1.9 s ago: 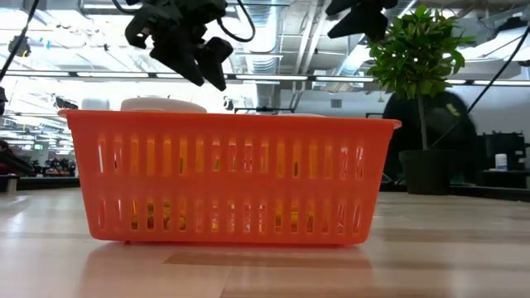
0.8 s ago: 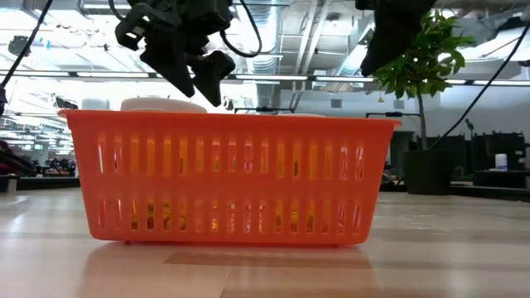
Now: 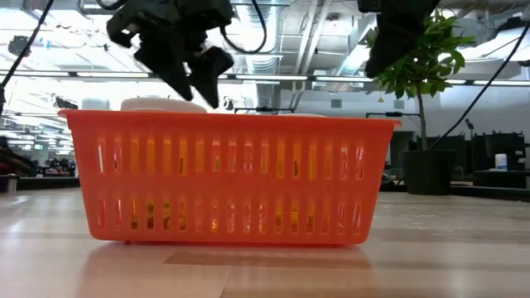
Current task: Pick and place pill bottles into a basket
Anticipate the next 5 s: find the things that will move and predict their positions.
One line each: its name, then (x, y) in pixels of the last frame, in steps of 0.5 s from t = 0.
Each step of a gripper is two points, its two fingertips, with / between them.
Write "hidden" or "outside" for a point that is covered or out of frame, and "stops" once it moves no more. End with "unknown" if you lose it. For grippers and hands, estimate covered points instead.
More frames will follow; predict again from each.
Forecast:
robot's left gripper: (217, 107)/(192, 101) (226, 120)/(199, 114) (233, 126)/(203, 120) (231, 135)/(198, 131) (236, 138)/(203, 134) (234, 151)/(200, 147) (236, 151)/(201, 150) (238, 167)/(202, 166) (241, 168)/(206, 168) (235, 169)/(206, 168) (231, 169)/(206, 168)
robot's right gripper: (366, 72)/(368, 77) (371, 76)/(373, 80) (376, 78)/(376, 82) (380, 81)/(381, 84) (384, 83)/(384, 85) stops

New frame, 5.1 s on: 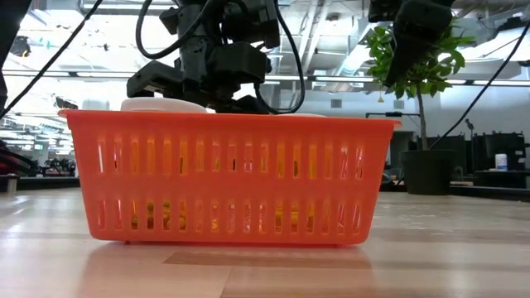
orange plastic basket: (229, 177) (229, 177) (229, 177) (229, 177) (229, 177) (229, 177) (229, 177) (229, 177) (256, 178) (263, 179) (262, 178)
amber pill bottle: (208, 163) (199, 145) (172, 119) (166, 65) (215, 11) (229, 13) (234, 29) (239, 45) (244, 54) (255, 53) (258, 76)
amber pill bottle: (165, 166) (165, 166) (165, 166) (165, 166) (165, 166) (165, 166) (165, 166) (165, 166) (183, 165) (193, 166) (196, 168)
amber pill bottle: (299, 173) (299, 173) (299, 173) (299, 173) (299, 173) (299, 173) (299, 173) (299, 173) (314, 175) (317, 175) (319, 175)
robot's left gripper: (230, 169)/(204, 168) (225, 143)/(197, 142) (181, 111)/(148, 105) (176, 68)/(143, 61) outside outside outside (267, 43)/(228, 11) (265, 63)/(226, 39) (274, 59)/(238, 35) (284, 90)/(246, 69)
robot's right gripper: (387, 84)/(387, 86) (400, 90)/(397, 90) (408, 82)/(406, 85) (381, 31)/(372, 45) outside outside outside stops

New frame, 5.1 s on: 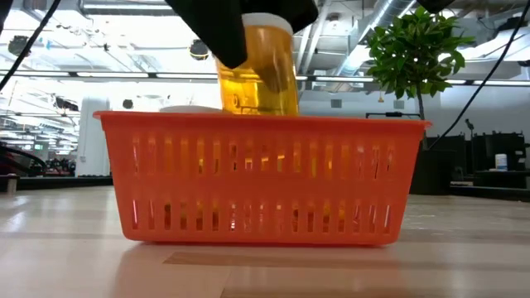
amber pill bottle: (258, 81) (269, 163) (272, 170) stops
robot's left gripper: (283, 92)/(244, 71) (286, 94)/(245, 74) (281, 37)/(254, 28) (204, 48)/(169, 40) (191, 22)/(173, 8) (171, 76)/(158, 69) (187, 92)/(181, 87) (187, 98)/(182, 92) stops
robot's right gripper: outside/(431, 2) outside/(431, 2) outside/(434, 1) (388, 2)/(378, 28) (329, 32)/(332, 47) (286, 69)/(292, 80) (288, 110)/(287, 113) (286, 112)/(283, 116) (282, 128)/(274, 130) (276, 152)/(266, 147) (277, 155)/(266, 149)

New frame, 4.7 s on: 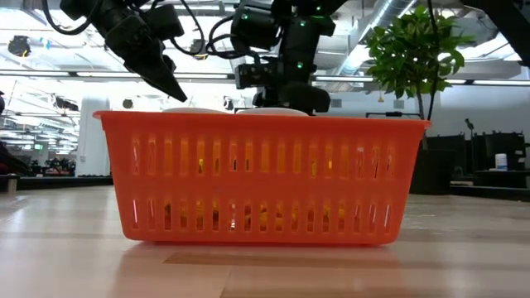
amber pill bottle: hidden hidden hidden hidden hidden hidden hidden hidden hidden (273, 102) (264, 76)
robot's right gripper: (277, 155)/(266, 149) (276, 155)/(265, 150) (275, 161)/(263, 156) (275, 168)/(263, 164) (275, 168)/(264, 164) (274, 167)/(265, 165) (273, 162)/(265, 159) (274, 144)/(265, 144) (270, 111)/(256, 113) (278, 85)/(259, 92) (283, 63)/(258, 75)

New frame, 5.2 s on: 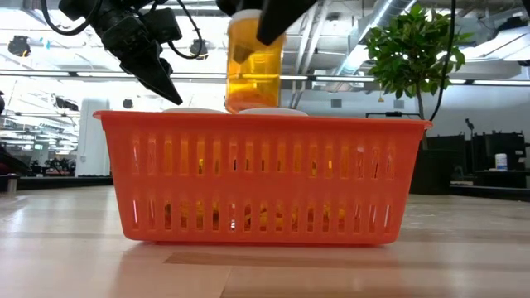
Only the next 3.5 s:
amber pill bottle: (272, 170) (272, 166) (283, 169) (293, 172) (297, 173) (300, 174) stops
amber pill bottle: (254, 64) (249, 87) (248, 94) (246, 100) (245, 130) (245, 160) (244, 172) (244, 172)
amber pill bottle: (320, 175) (320, 175) (323, 178) (327, 180) (330, 181) stops
robot's left gripper: (182, 103)/(176, 97) (181, 103)/(176, 97) (181, 104)/(175, 97) (181, 104)/(175, 97) (181, 104)/(175, 97) (181, 104)/(175, 97) (199, 63)/(194, 48) outside
robot's right gripper: (260, 43)/(238, 59) (253, 65)/(230, 77) (247, 75)/(225, 86) (251, 74)/(224, 88) (252, 71)/(221, 87) (251, 72)/(222, 87) (261, 18)/(252, 36) outside

